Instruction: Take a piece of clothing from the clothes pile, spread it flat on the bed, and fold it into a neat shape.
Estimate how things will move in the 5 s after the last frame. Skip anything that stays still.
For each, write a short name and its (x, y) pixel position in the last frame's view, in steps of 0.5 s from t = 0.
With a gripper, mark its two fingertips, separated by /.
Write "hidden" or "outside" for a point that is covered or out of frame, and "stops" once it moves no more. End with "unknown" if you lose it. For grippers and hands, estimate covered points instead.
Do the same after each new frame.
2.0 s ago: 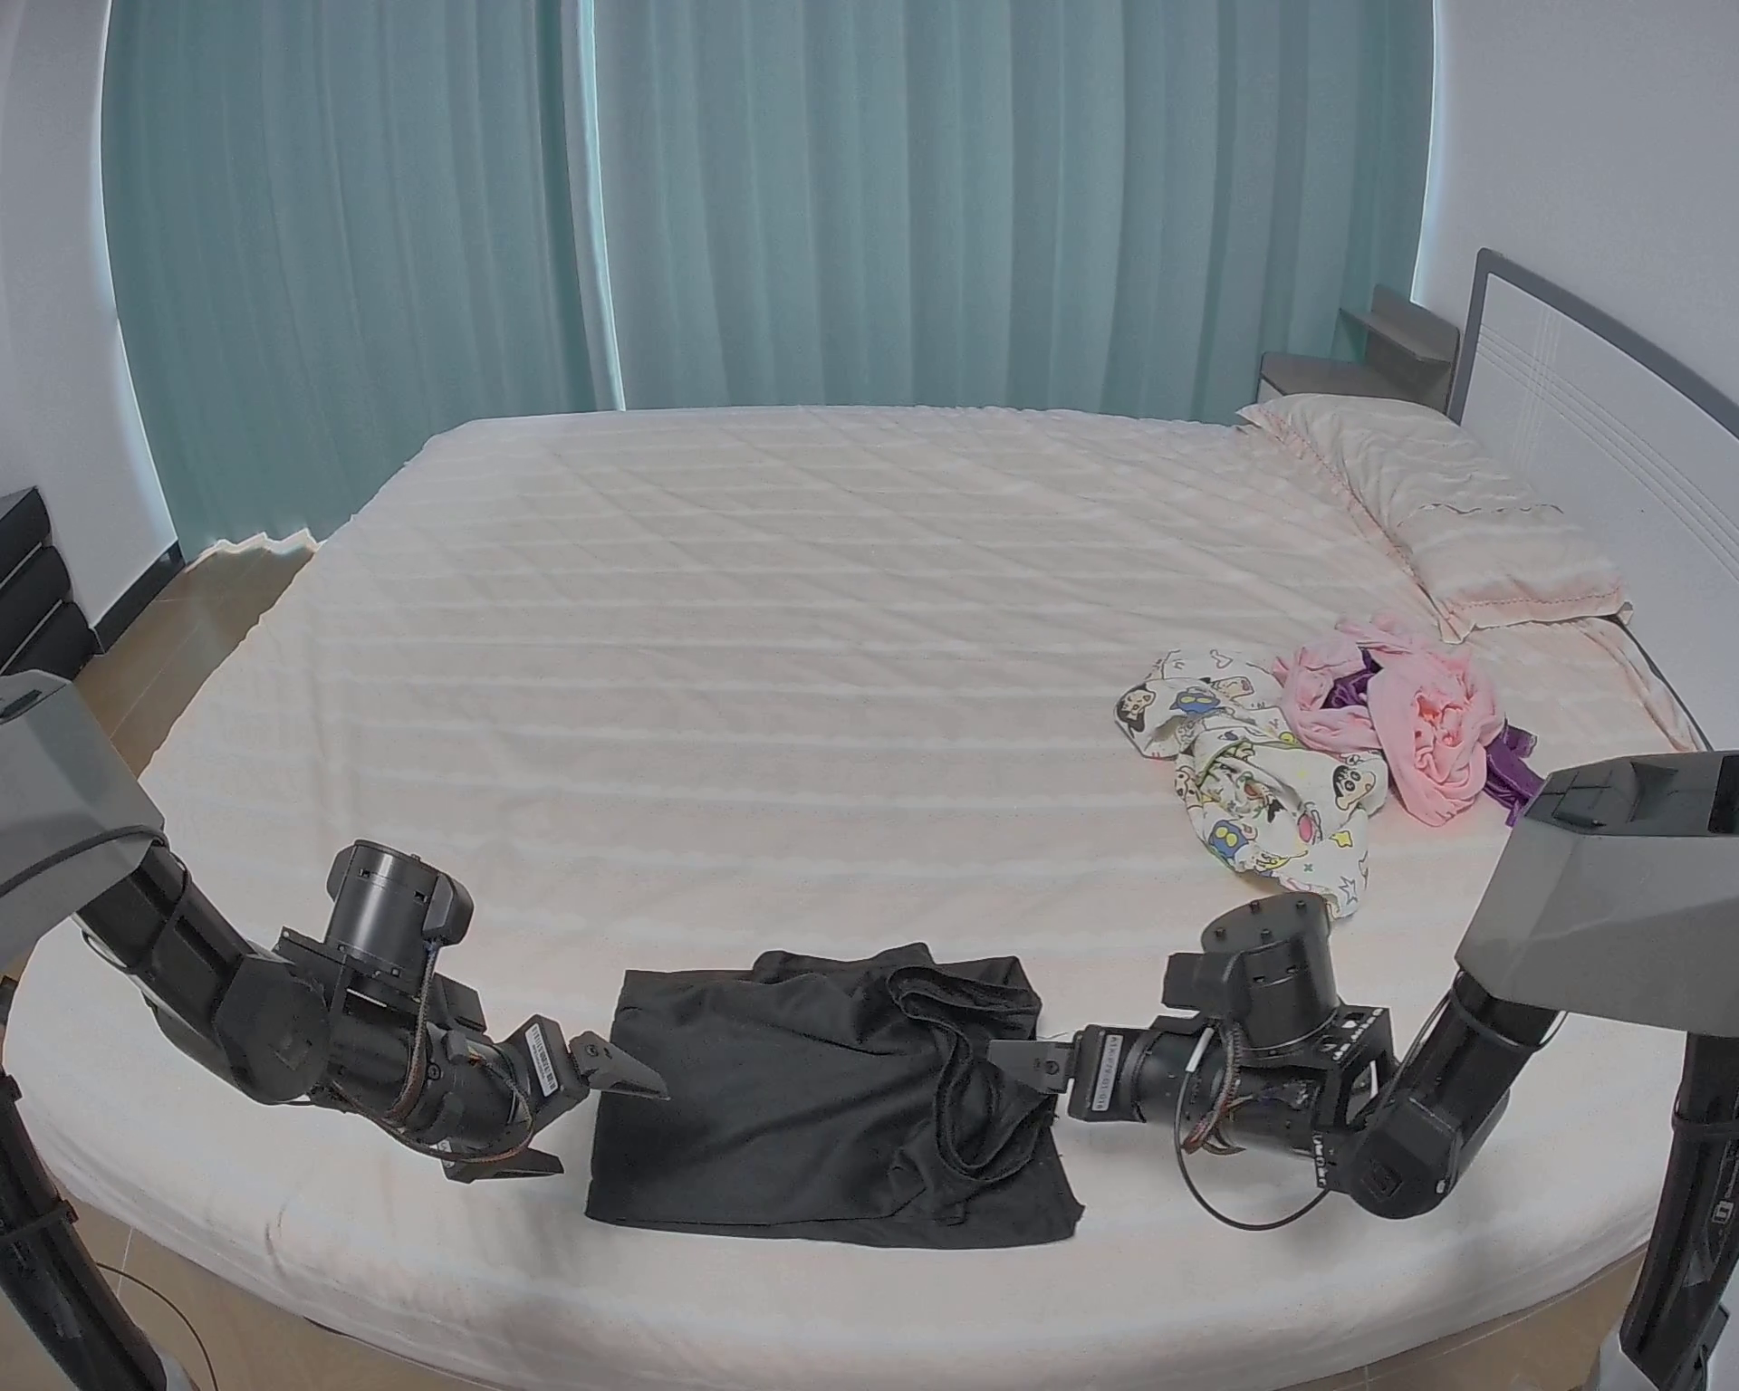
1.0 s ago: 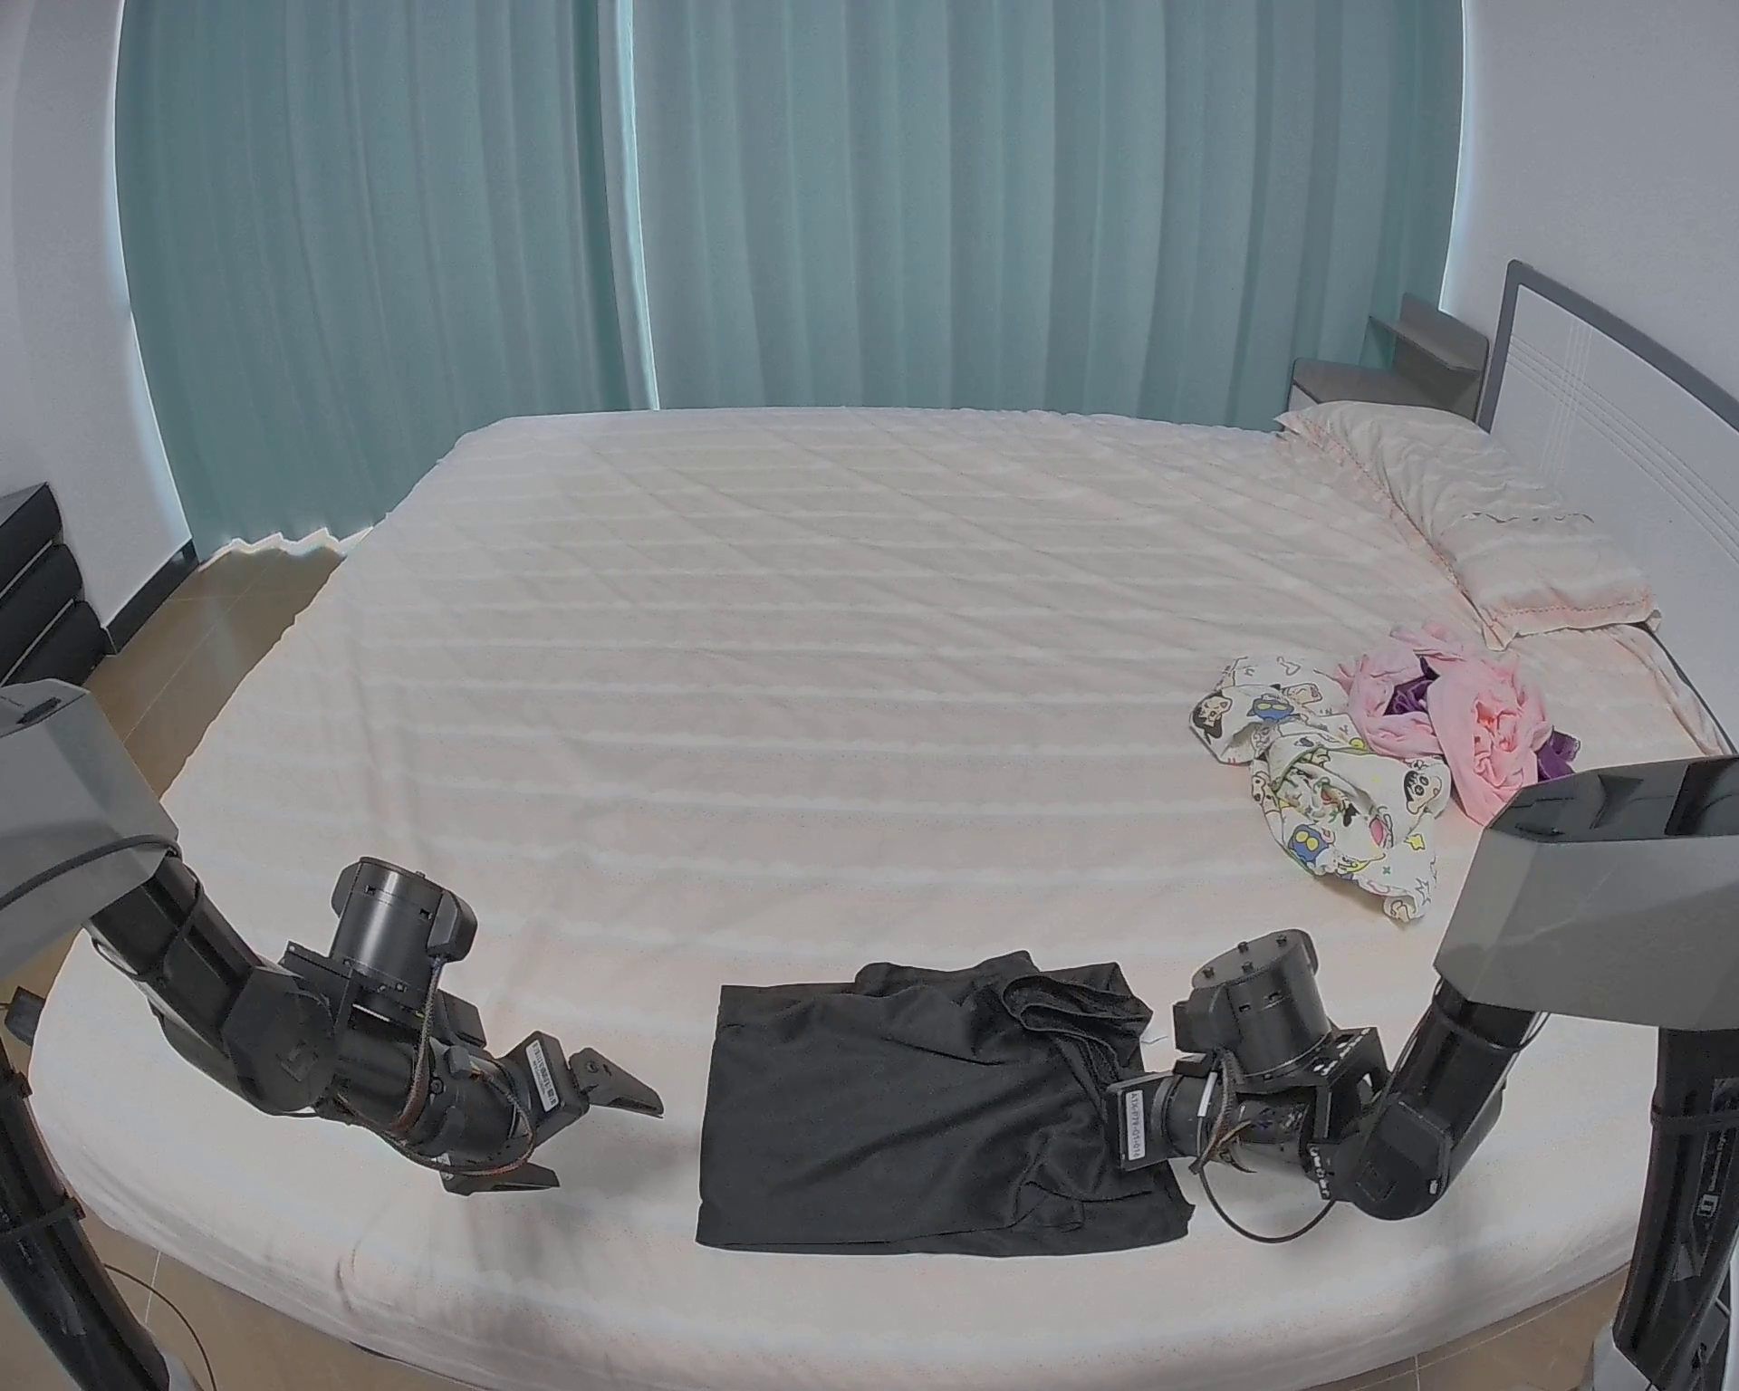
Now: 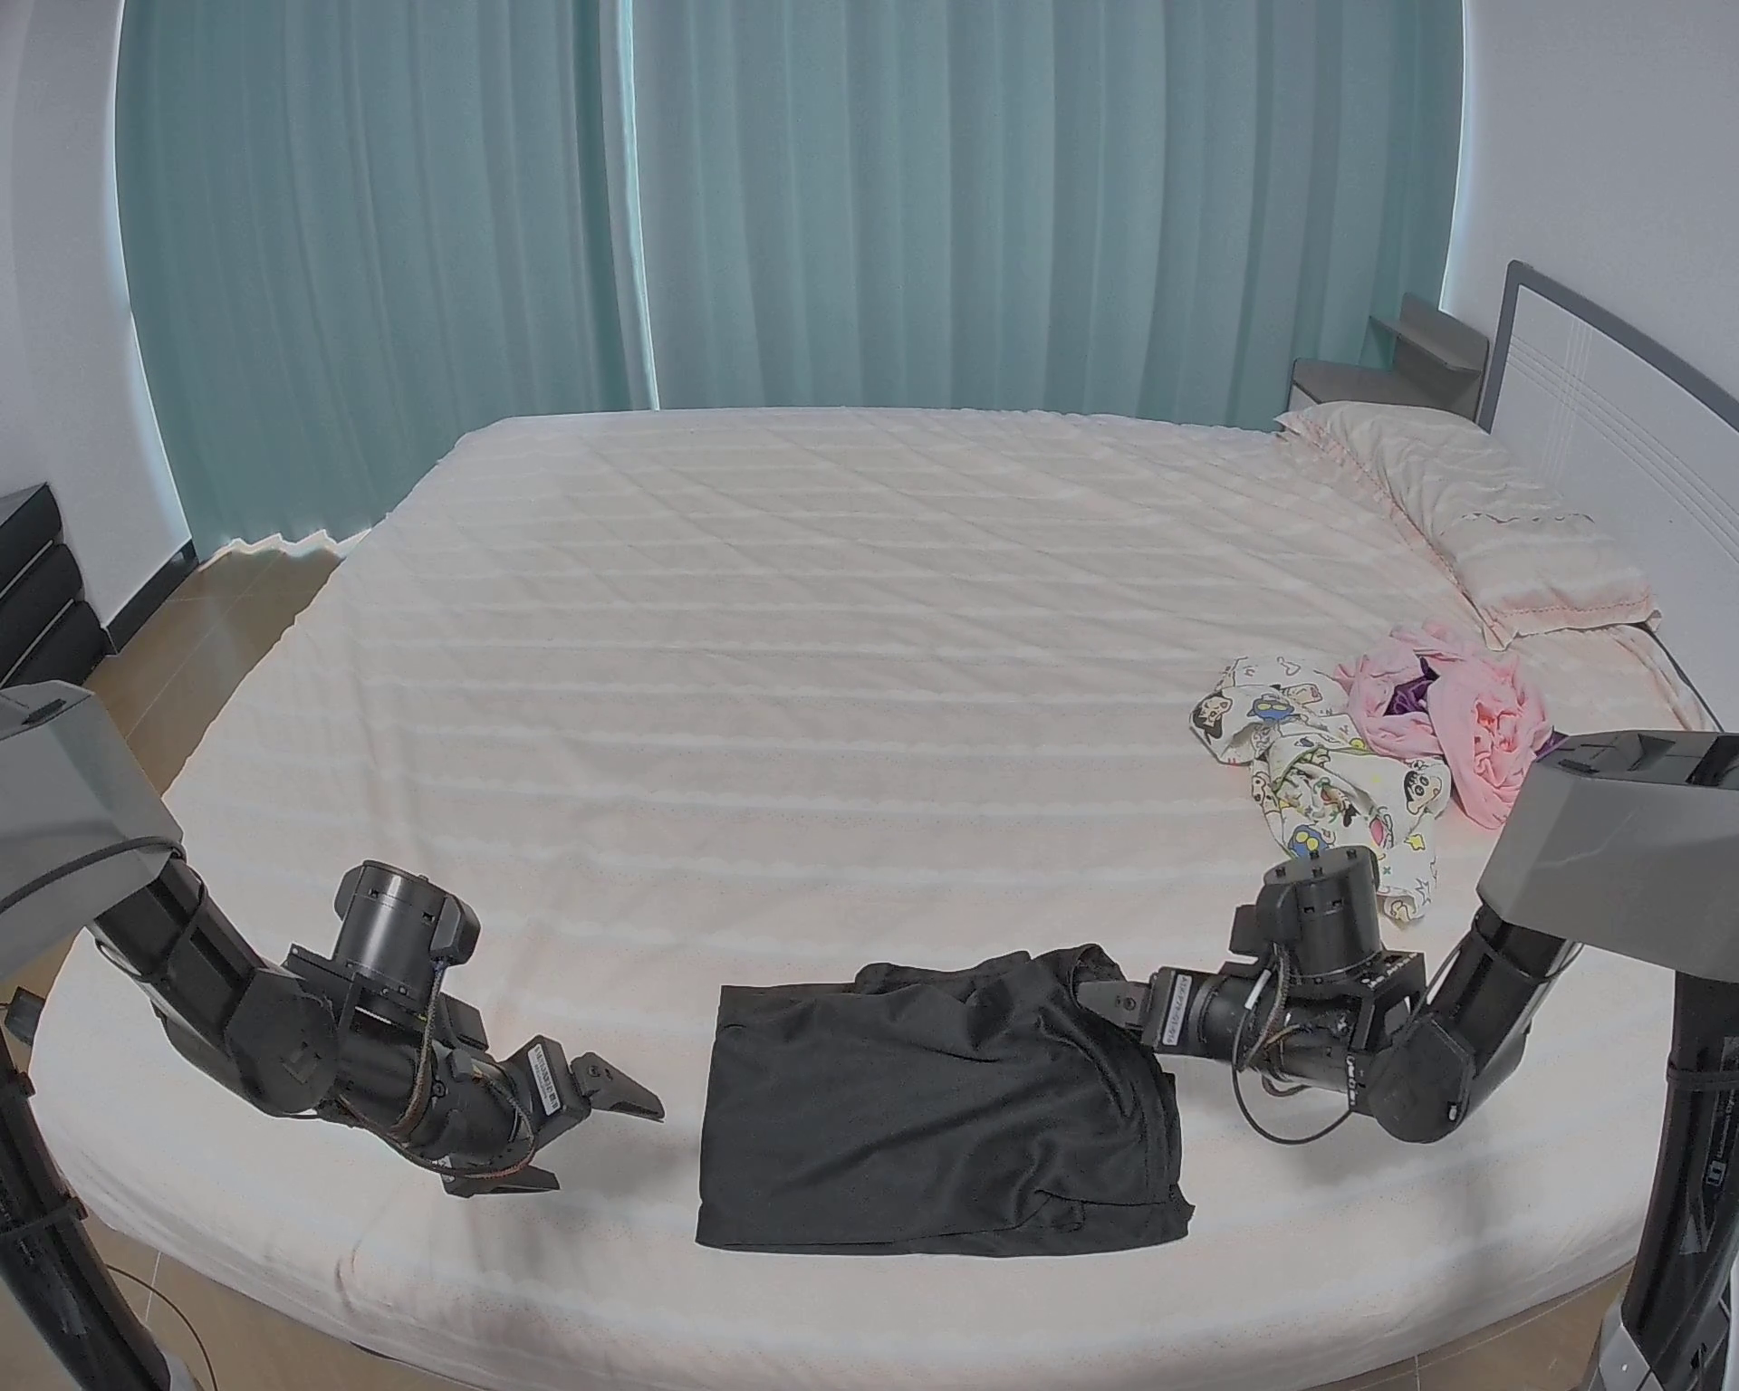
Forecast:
black shorts: (940, 1111) (940, 1111) (941, 1110) (944, 1109) (945, 1101) (943, 1072) stops
robot's right gripper: (1089, 989)/(1192, 1003) (1034, 968)/(1125, 982) (1123, 958)/(1128, 959) (1112, 942)/(1159, 962) (1110, 990)/(1197, 1034) (1110, 1071)/(1196, 1090) (1103, 1086)/(1168, 1099) (1151, 1113)/(1156, 1114) (1178, 1142)/(1183, 1142) (1131, 1144)/(1212, 1138) (1097, 936)/(1175, 962)

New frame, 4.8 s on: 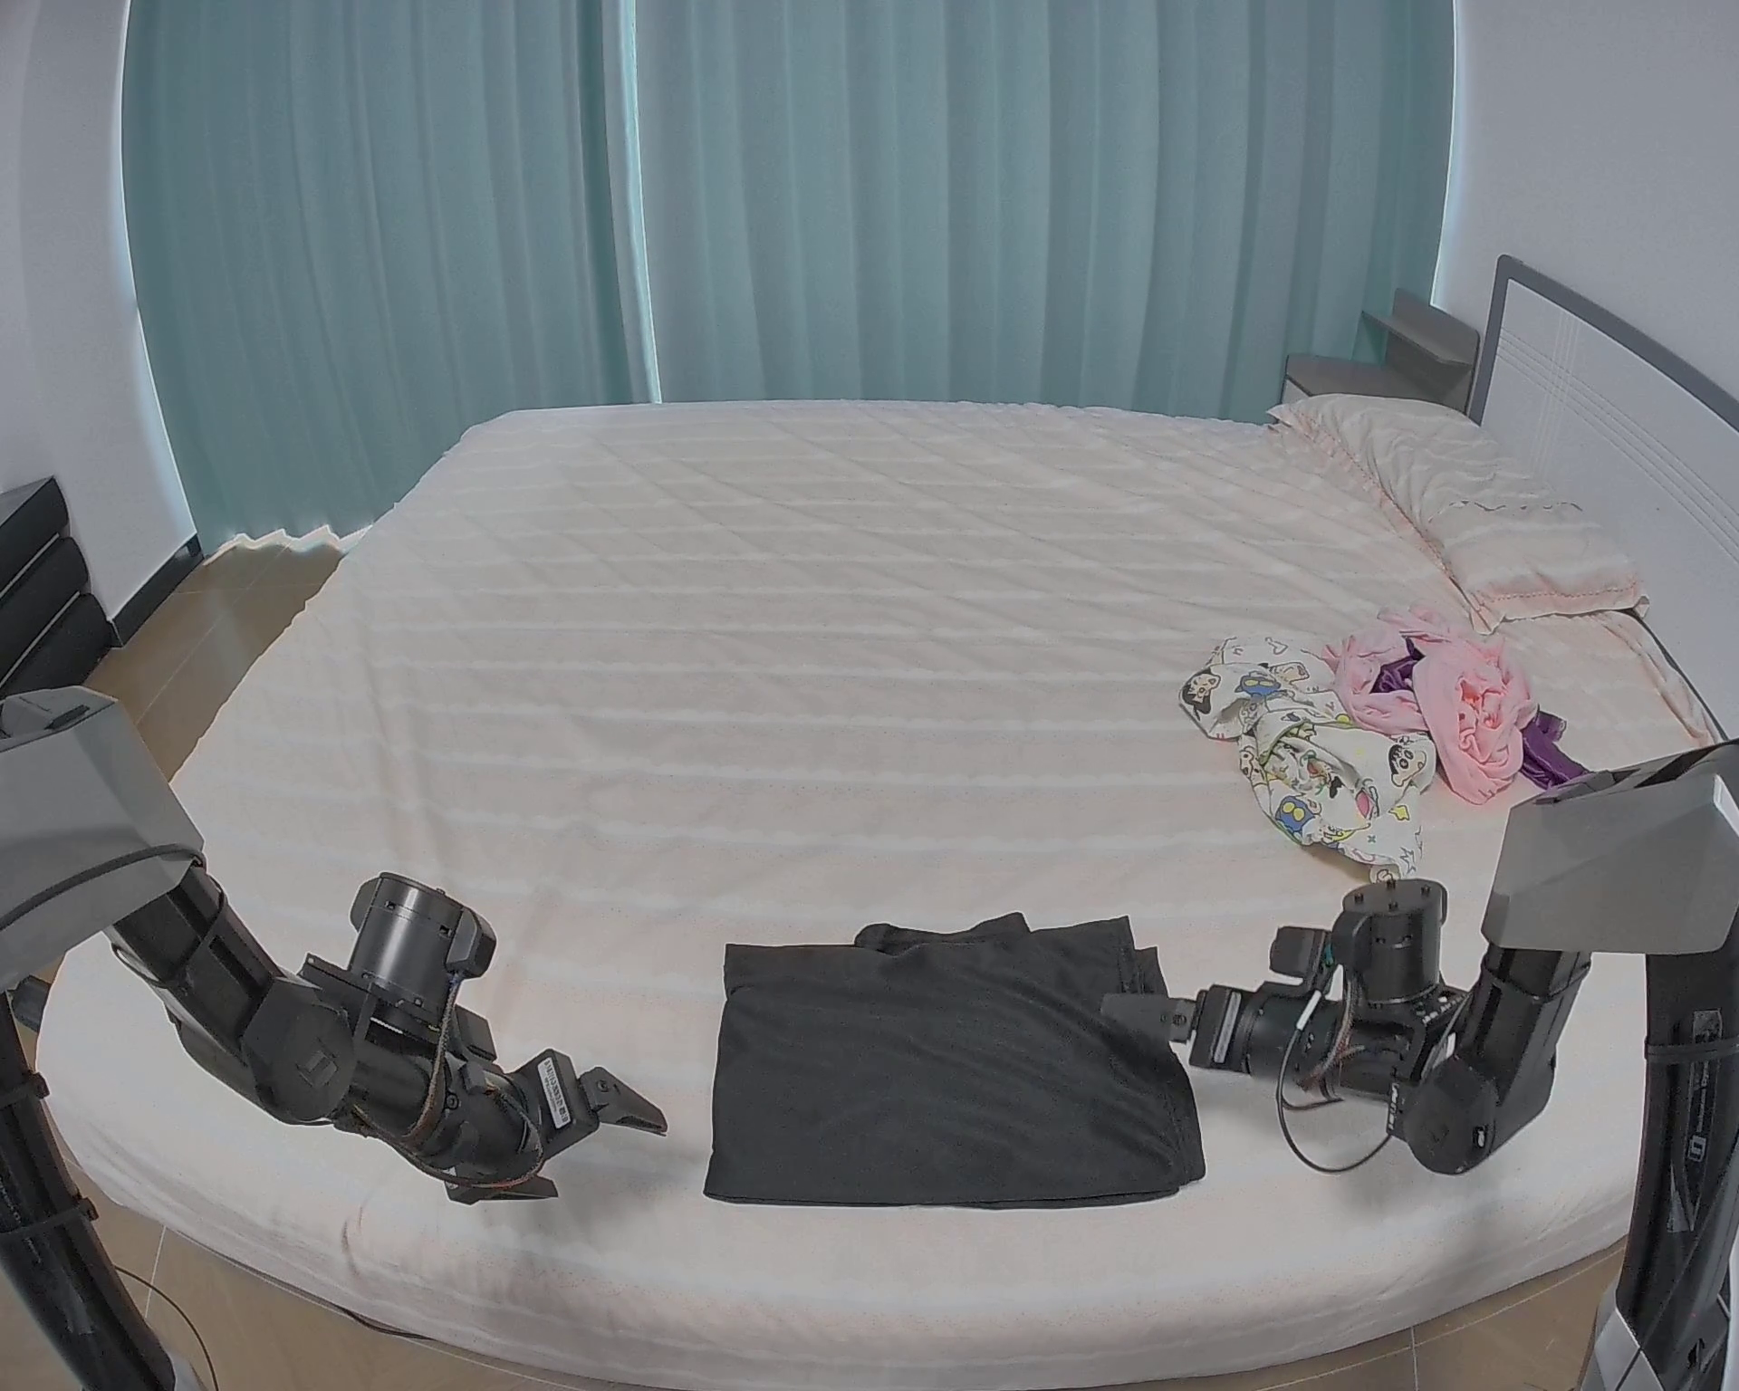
black shorts: (951, 1070) (951, 1070) (951, 1070) (951, 1070) (954, 1067) (958, 1065) (959, 1065) (959, 1065) (961, 1121) (962, 1153) (962, 1157)
robot's left gripper: (554, 1188)/(660, 1126) (554, 1188)/(660, 1125) (554, 1188)/(660, 1126) (554, 1188)/(660, 1126) (554, 1188)/(660, 1126) (554, 1188)/(660, 1126) (554, 1187)/(660, 1124) (552, 1178)/(659, 1115) (560, 1171)/(665, 1106) (606, 1159)/(723, 1110) (664, 1159)/(783, 1121)
robot's right gripper: (1110, 1005)/(1191, 1020) (1082, 900)/(1156, 935) (1064, 888)/(1136, 921) (1061, 914)/(1133, 946) (1114, 922)/(1118, 924) (1137, 905)/(1141, 907) (1121, 882)/(1192, 922) (1154, 886)/(1230, 933) (1134, 1003)/(1214, 1039) (1130, 1086)/(1213, 1103) (1081, 1118)/(1167, 1123)

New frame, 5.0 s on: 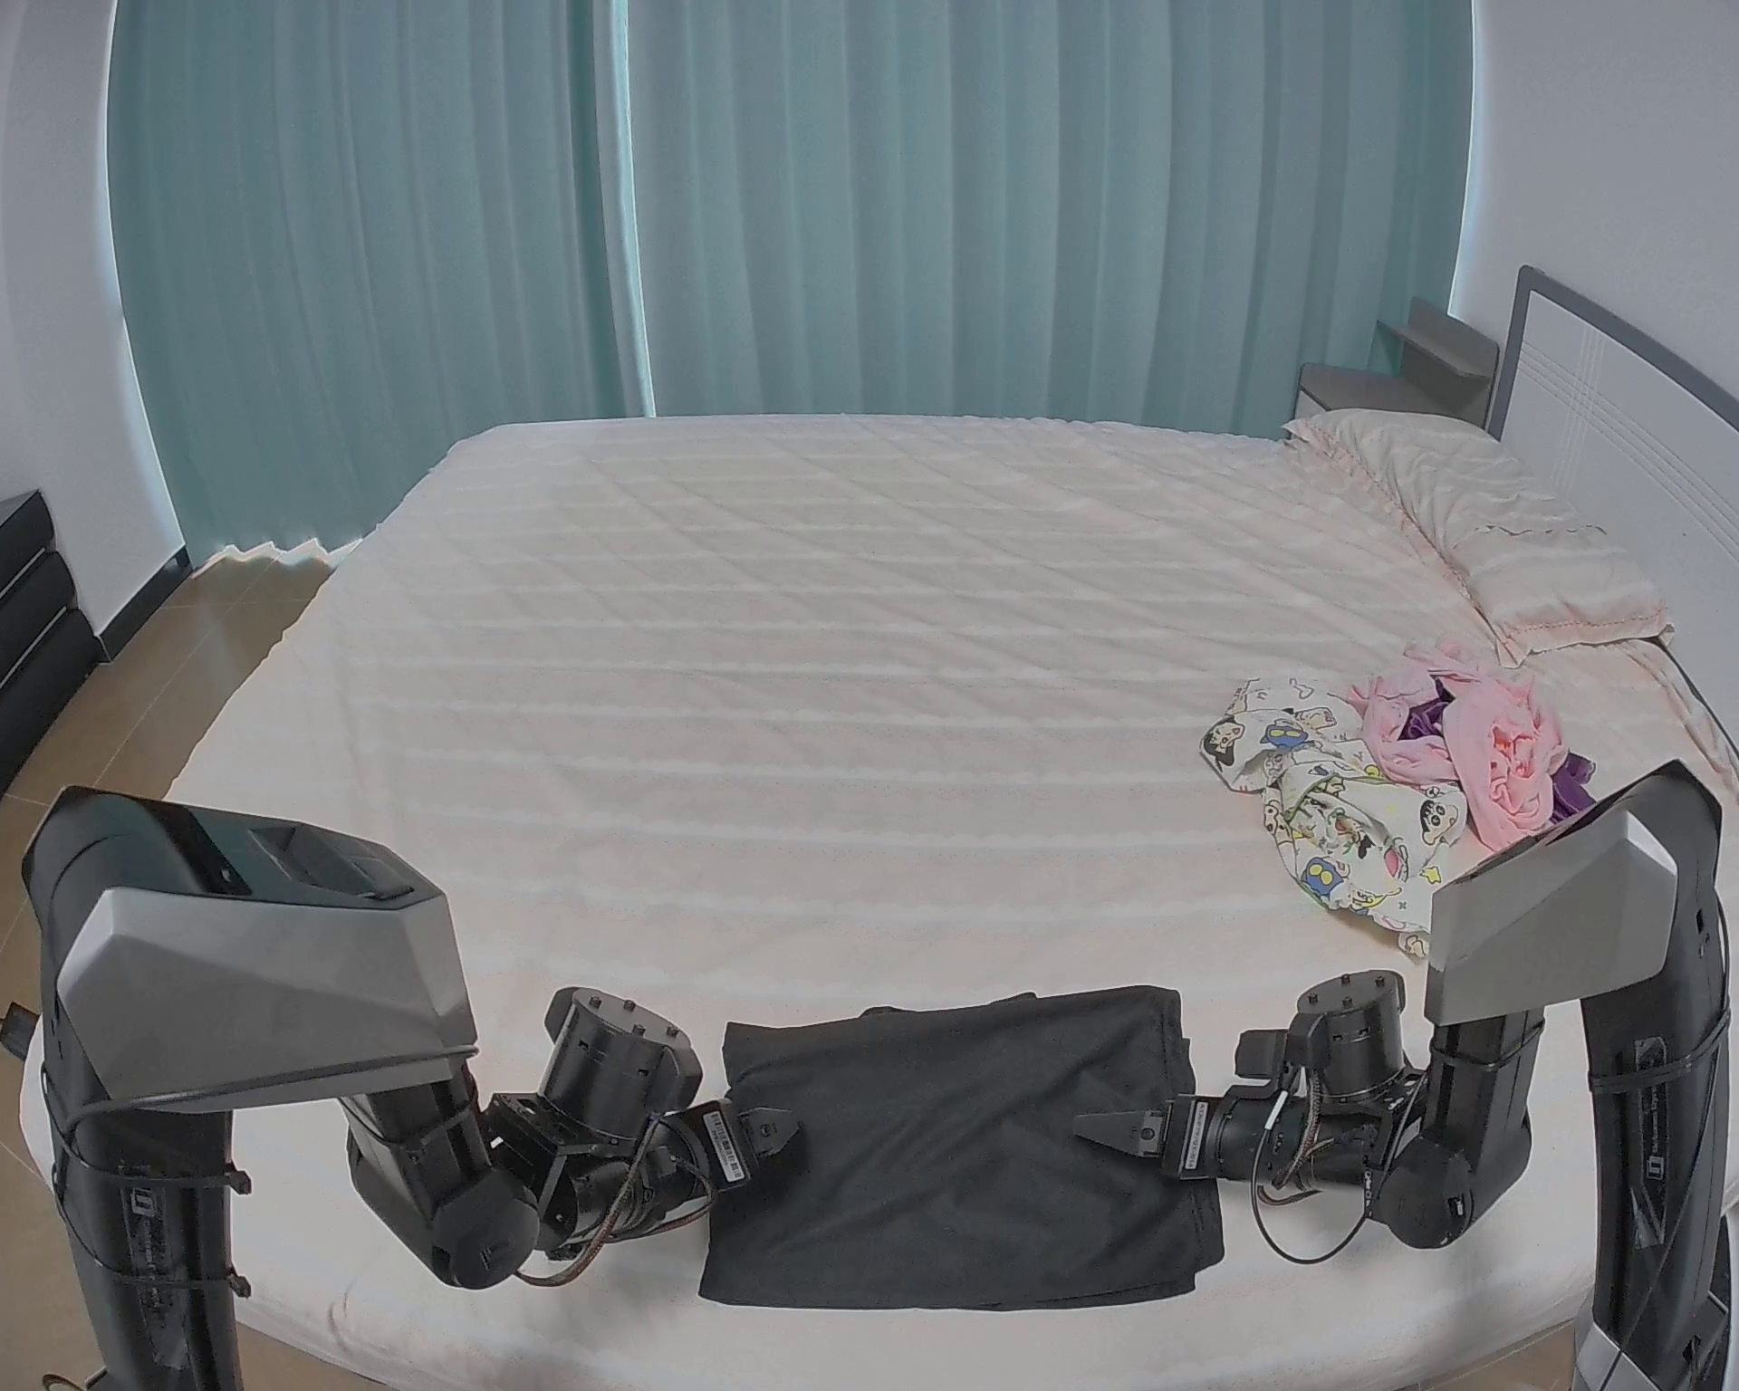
robot's left gripper: (664, 1159)/(783, 1121) (702, 1137)/(821, 1104) (732, 1133)/(851, 1103) (720, 1137)/(842, 1108) (724, 1142)/(845, 1127) (742, 1141)/(860, 1129) (741, 1146)/(859, 1134) (752, 1132)/(868, 1117) (756, 1140)/(871, 1130) (774, 1149)/(879, 1141) (817, 1152)/(826, 1151)
robot's right gripper: (1081, 1118)/(1167, 1123) (1070, 1129)/(1156, 1130) (1055, 1136)/(1142, 1134) (1050, 1140)/(1137, 1137) (1050, 1144)/(1137, 1142) (1049, 1143)/(1136, 1141) (1039, 1142)/(1126, 1138) (1039, 1142)/(1126, 1139) (1038, 1142)/(1125, 1139) (1014, 1136)/(1099, 1130) (1054, 1126)/(1062, 1126)

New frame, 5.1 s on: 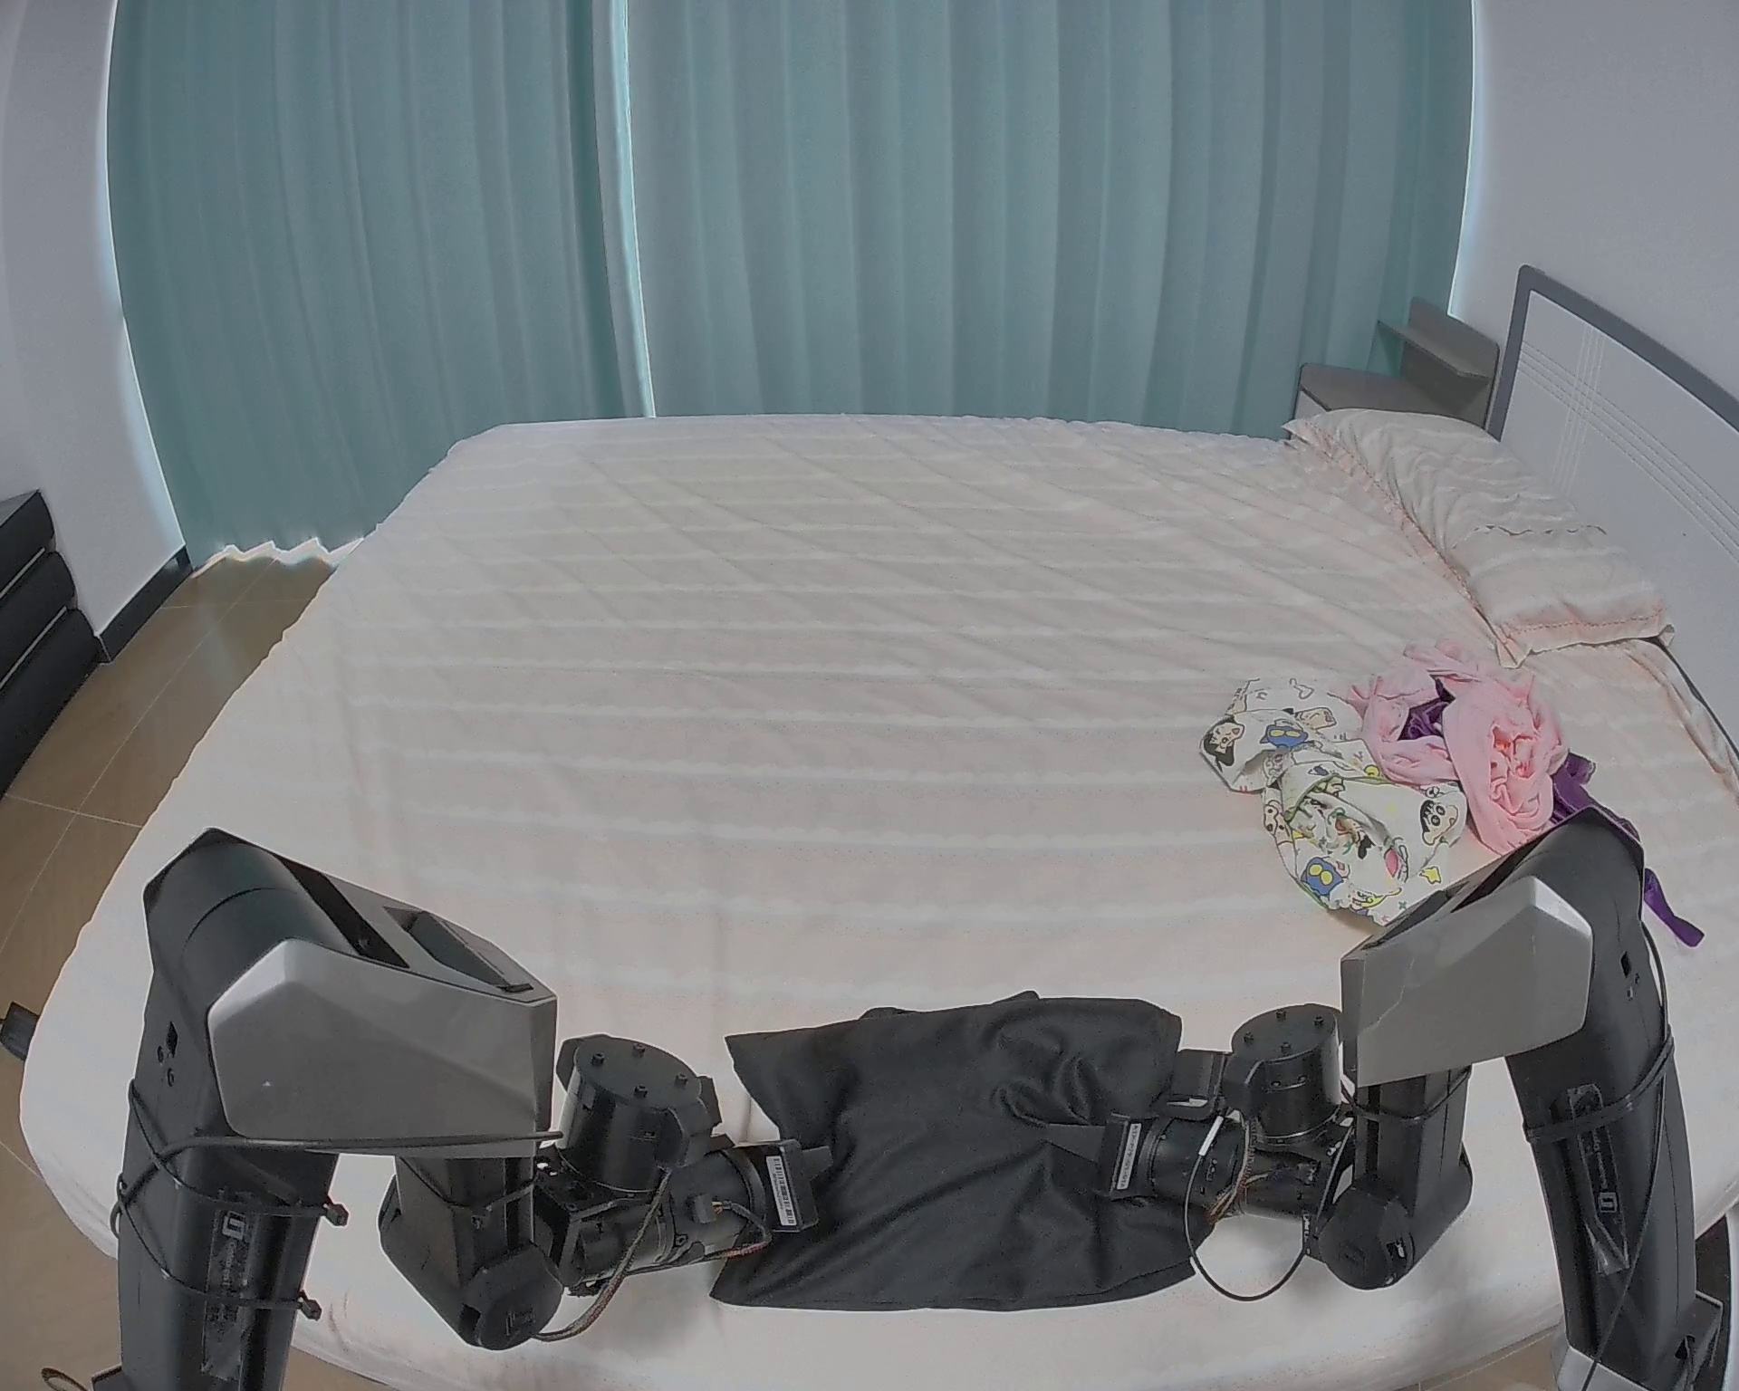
black shorts: (965, 1160) (967, 1163) (967, 1167) (967, 1171) (965, 1176) (956, 1185) (960, 1174) (962, 1128) (962, 1116) stops
robot's left gripper: (814, 1153)/(823, 1152) (819, 1154)/(829, 1153) (824, 1157)/(834, 1156) (830, 1157)/(840, 1157) (828, 1161)/(838, 1160) (723, 1188)/(820, 1183) (653, 1166)/(769, 1151) (676, 1138)/(782, 1098) (698, 1081)/(800, 1030) (728, 1011)/(755, 995) (717, 989)/(722, 985)
robot's right gripper: (1055, 1126)/(1063, 1126) (1069, 1125)/(1077, 1125) (1070, 1112)/(1079, 1113) (1071, 1108)/(1079, 1108) (1068, 1111)/(1076, 1112) (1042, 1132)/(1100, 1133) (1096, 1091)/(1181, 1104) (1109, 1070)/(1191, 1087) (1101, 1057)/(1183, 1075) (1106, 1063)/(1188, 1079) (1123, 1108)/(1201, 1112)

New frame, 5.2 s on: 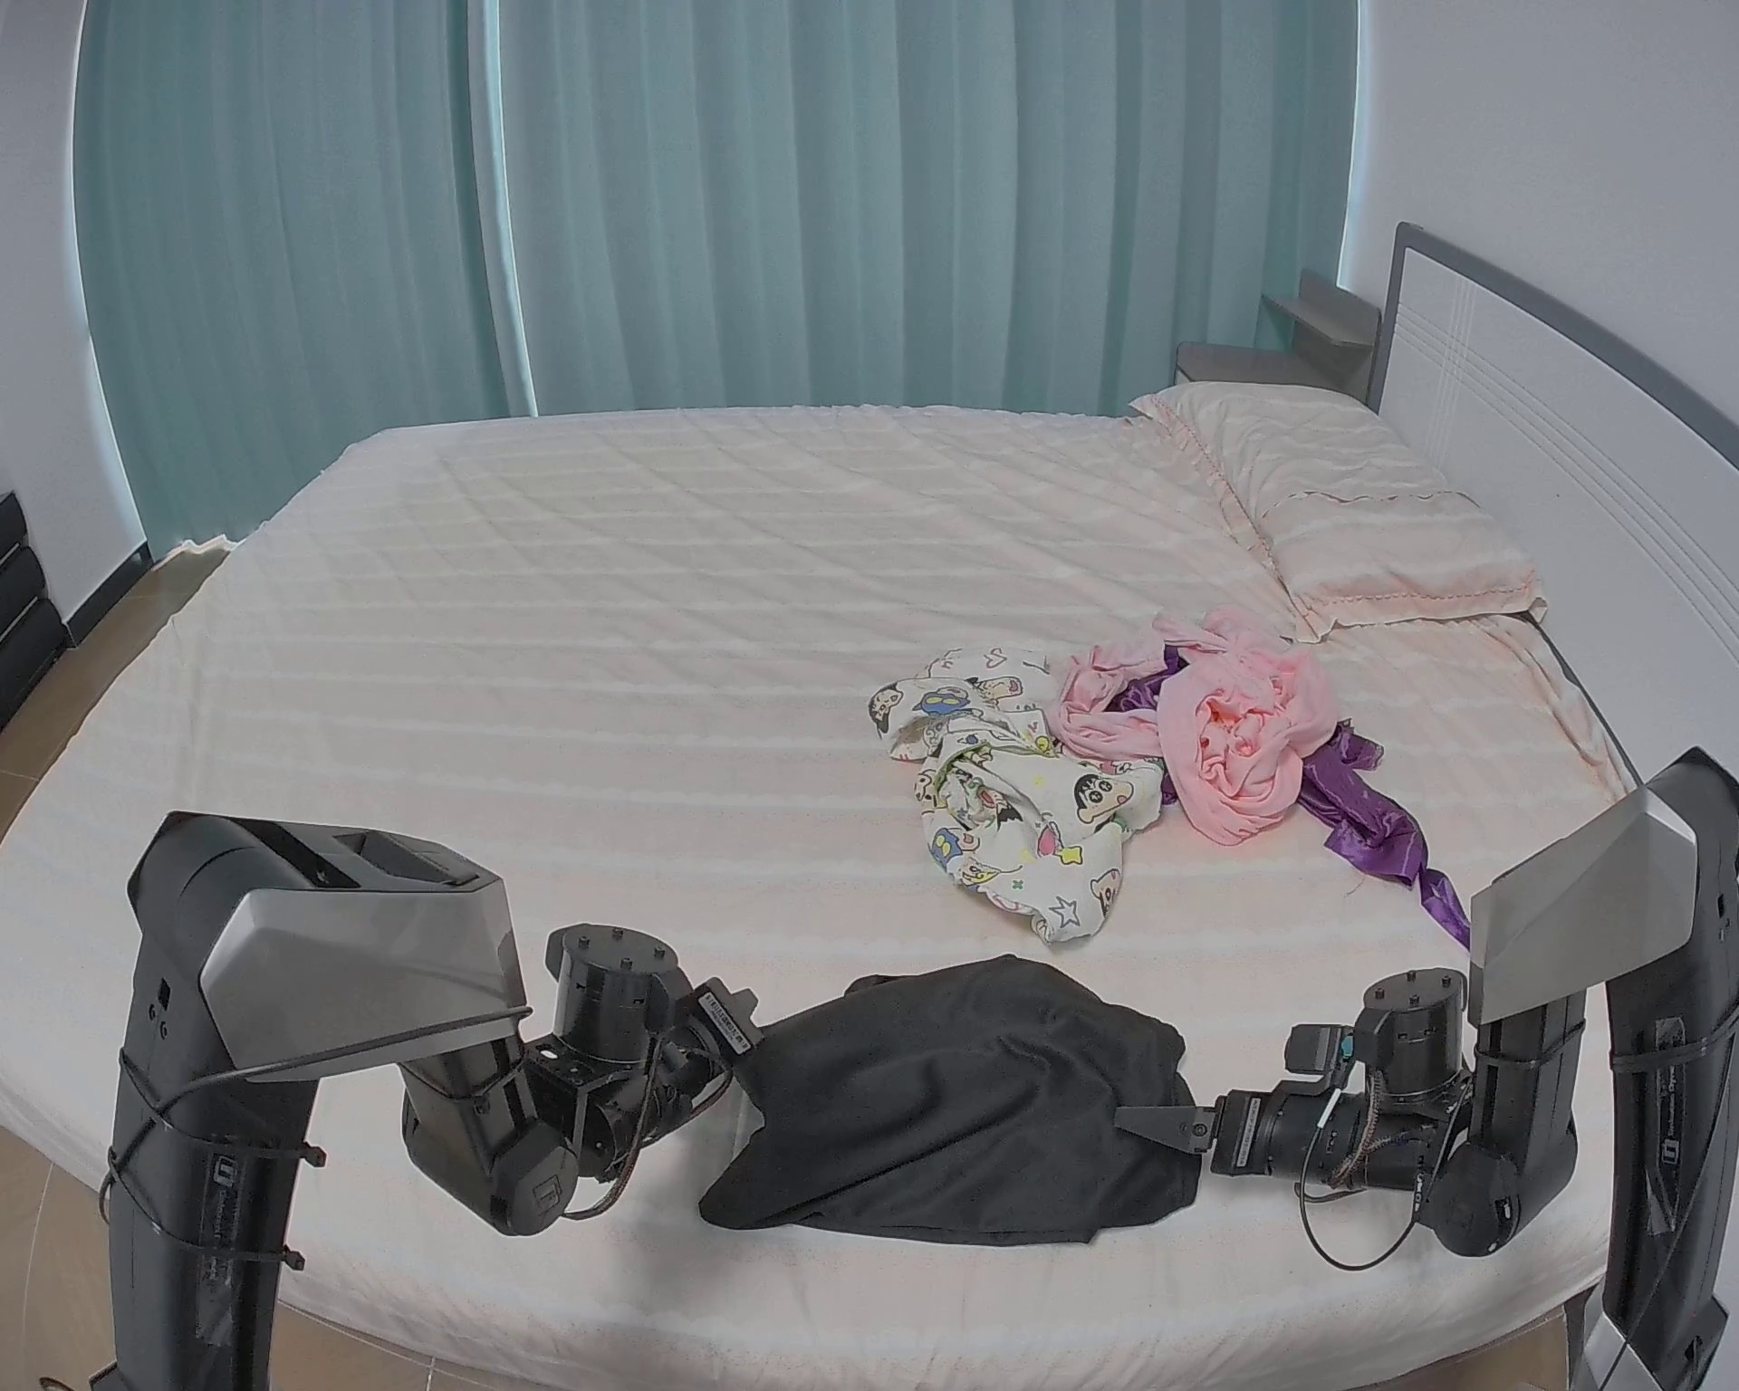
black shorts: (962, 1108) (962, 1108) (962, 1108) (962, 1108) (946, 1104) (929, 1100) (929, 1101) (929, 1103) (927, 1108) (922, 1116) (918, 1124)
robot's left gripper: (711, 1020)/(746, 997) (690, 1036)/(784, 971) (713, 1072)/(813, 1014) (757, 1032)/(786, 1014) (759, 984)/(766, 978) (726, 972)/(733, 967) (676, 1009)/(764, 944) (655, 1094)/(743, 1086) (691, 1159)/(794, 1175) (716, 1228)/(722, 1229) (706, 1277)/(712, 1279)
robot's right gripper: (1122, 1111)/(1200, 1115) (1120, 1112)/(1199, 1116) (1119, 1111)/(1198, 1115) (1123, 1119)/(1201, 1123) (1138, 1173)/(1177, 1165) (1167, 1202)/(1171, 1201) (1122, 1200)/(1203, 1178) (1132, 1178)/(1213, 1161) (1131, 1173)/(1212, 1156) (1133, 1156)/(1212, 1142) (1112, 1011)/(1181, 1041)

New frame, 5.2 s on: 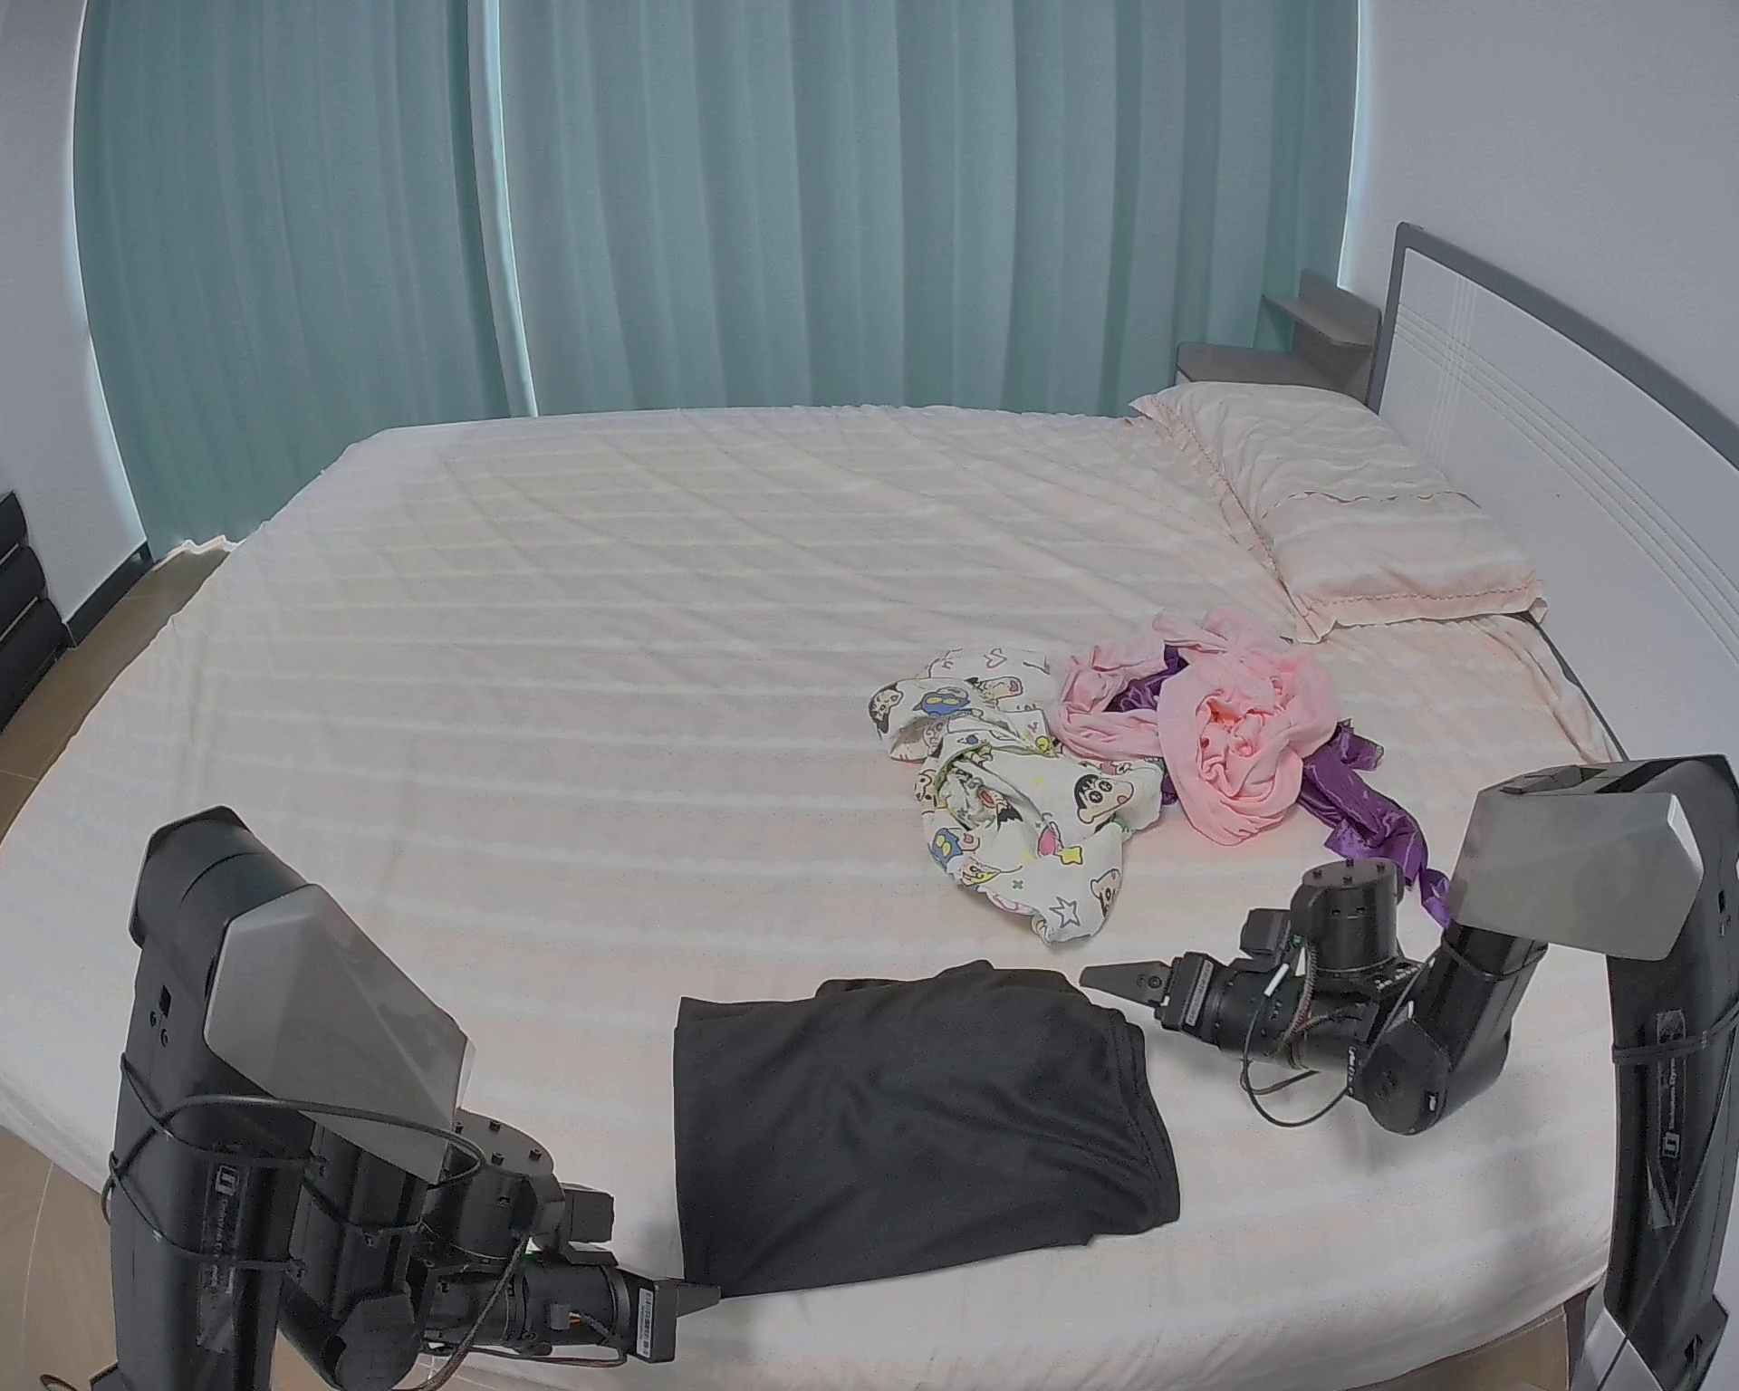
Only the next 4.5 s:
robot's left gripper: (706, 1291)/(713, 1292) (707, 1296)/(713, 1298) (707, 1297)/(713, 1299) (707, 1297)/(713, 1299) (708, 1296)/(714, 1298) (708, 1296)/(714, 1297) (662, 1286)/(754, 1315) (647, 1210)/(753, 1215) (712, 1154)/(820, 1129) (732, 1185)/(842, 1166)
robot's right gripper: (1088, 973)/(1159, 1009) (1073, 980)/(1087, 987) (1104, 940)/(1107, 943) (1046, 955)/(1116, 1000) (1072, 983)/(1076, 986) (1089, 962)/(1093, 965) (1058, 940)/(1124, 987) (1070, 845)/(1141, 898) (952, 938)/(1036, 984) (1009, 925)/(1090, 975)

